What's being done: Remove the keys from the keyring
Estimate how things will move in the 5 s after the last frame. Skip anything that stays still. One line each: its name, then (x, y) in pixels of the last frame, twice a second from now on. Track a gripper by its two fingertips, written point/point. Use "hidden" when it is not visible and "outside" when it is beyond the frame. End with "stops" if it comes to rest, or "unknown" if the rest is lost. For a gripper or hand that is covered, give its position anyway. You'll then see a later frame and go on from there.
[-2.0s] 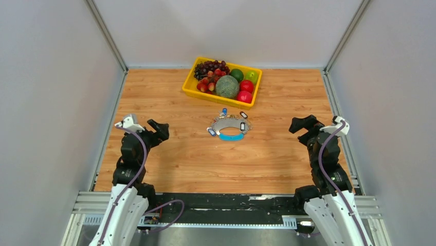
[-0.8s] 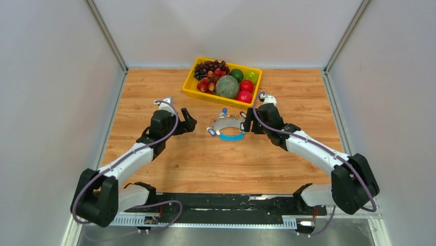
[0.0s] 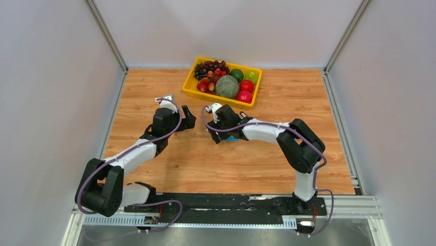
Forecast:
large metal keyring with blue grip: (230, 128) (231, 128) (231, 130) (233, 132) (234, 133) (234, 134) (233, 131) (230, 128) (224, 127) (222, 128) (221, 132)
blue key tag: hidden (213, 132) (215, 131) (215, 130) hidden hidden hidden (213, 124) (208, 120) (207, 120) (203, 121)
robot's left gripper: (178, 120)/(194, 117) (179, 120)/(195, 118) (190, 123)/(203, 123) (193, 123)/(206, 123) (188, 120)/(202, 120) (187, 120)/(201, 119) (194, 122)/(207, 122) (200, 119)/(210, 121) (199, 119)/(208, 126) (201, 119)/(211, 129) (202, 121)/(206, 124)
robot's right gripper: (214, 138)/(223, 131) (218, 134)/(219, 134) (218, 129)/(218, 129) (217, 136)/(229, 128) (221, 144)/(230, 135) (223, 142)/(224, 140) (222, 130)/(224, 128) (221, 126)/(223, 125) (217, 123)/(218, 122) (215, 126)/(216, 125) (212, 128)/(213, 128)

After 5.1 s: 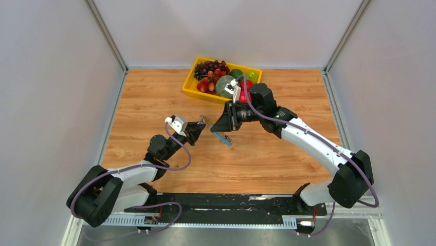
large metal keyring with blue grip: (220, 133) (222, 133) (214, 136) (211, 132) (215, 138) (215, 137) (213, 137) (216, 142) (217, 144) (218, 148) (222, 150)
robot's left gripper: (202, 121)/(205, 124) (204, 123)/(204, 123) (206, 124)/(206, 124) (203, 124)/(203, 124) (206, 133)/(206, 133) (205, 127)/(205, 127) (208, 125)/(208, 125) (211, 128)/(211, 128) (213, 131)/(213, 131) (216, 136)/(216, 136) (215, 135)/(215, 135)
robot's right gripper: (212, 128)/(213, 128) (216, 129)/(218, 128) (223, 138)/(232, 130) (227, 131)/(235, 121) (230, 129)/(238, 120) (230, 129)/(237, 122) (224, 137)/(229, 130) (225, 136)/(229, 125) (222, 137)/(225, 125) (218, 141)/(220, 129) (219, 145)/(220, 134)

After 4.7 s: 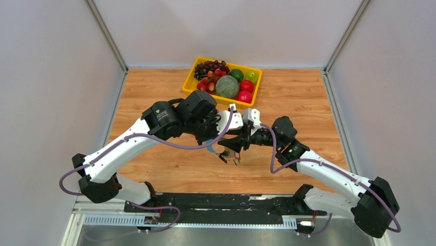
robot's right gripper: (217, 141)/(219, 131) (220, 145)/(220, 137) (219, 140)/(220, 136) (220, 138)/(220, 138) (223, 136)/(223, 136) (224, 135)/(224, 135) (222, 141)/(222, 141) (218, 142)/(219, 133) (227, 139)/(230, 129) (224, 148)/(225, 140) (220, 156)/(221, 148)

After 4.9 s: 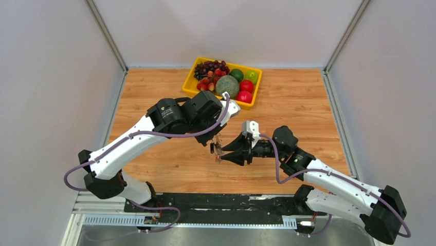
large metal keyring with blue grip: (217, 147) (221, 149) (217, 148) (215, 150) (224, 151) (223, 152) (222, 149) (222, 158) (224, 154) (225, 152) (225, 160)
robot's left gripper: (212, 137)/(212, 137) (212, 141)/(212, 141) (213, 142)/(213, 142) (214, 144)/(214, 144) (216, 143)/(216, 143) (216, 143)/(216, 143) (217, 146)/(217, 146) (216, 151)/(216, 151) (223, 148)/(223, 148) stops
robot's right gripper: (221, 156)/(221, 149) (220, 151)/(225, 137) (216, 154)/(225, 135) (214, 155)/(221, 134) (215, 158)/(220, 135) (220, 147)/(231, 126) (224, 142)/(237, 124) (227, 141)/(240, 125) (227, 147)/(236, 132) (226, 144)/(229, 136) (225, 147)/(228, 139)

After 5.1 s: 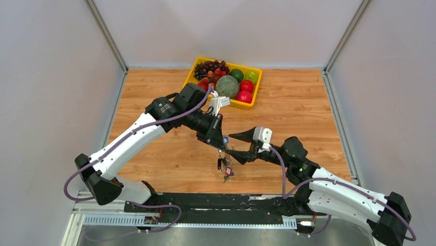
large metal keyring with blue grip: (225, 163) (232, 151) (218, 156) (215, 151) (227, 156) (233, 164) (232, 166) (223, 161) (231, 162) (221, 155) (223, 165)
robot's right gripper: (224, 150)/(228, 136) (227, 145)/(230, 138) (224, 148)/(227, 140) (224, 143)/(224, 143) (227, 146)/(227, 146) (229, 154)/(229, 154) (230, 155)/(230, 155) (234, 158)/(236, 147) (231, 154)/(234, 144) (227, 150)/(229, 143) (225, 150)/(226, 144)

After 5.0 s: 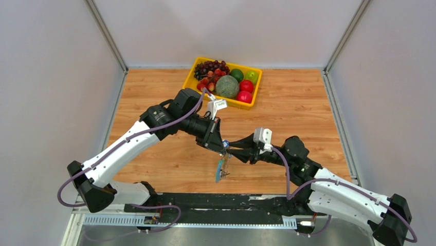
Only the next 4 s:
large metal keyring with blue grip: (223, 166) (233, 160) (233, 162) (236, 158) (246, 149) (246, 145) (238, 143) (226, 144) (223, 145)
blue key tag: (225, 144) (225, 142) (228, 146) (225, 142) (217, 130) (207, 123) (199, 123) stops
robot's left gripper: (226, 153)/(226, 153) (226, 150)/(226, 150) (228, 155)/(228, 155) (227, 152)/(227, 152) (217, 138)/(217, 138) (203, 130)/(203, 130) (190, 121)/(204, 118) (178, 114)/(194, 112) (162, 122)/(179, 119)
robot's right gripper: (225, 150)/(226, 144) (229, 146)/(229, 146) (232, 146)/(232, 146) (239, 140)/(239, 140) (251, 131)/(251, 131) (250, 127)/(250, 127) (231, 122)/(231, 122) (213, 121)/(214, 121) (215, 111)/(231, 108)

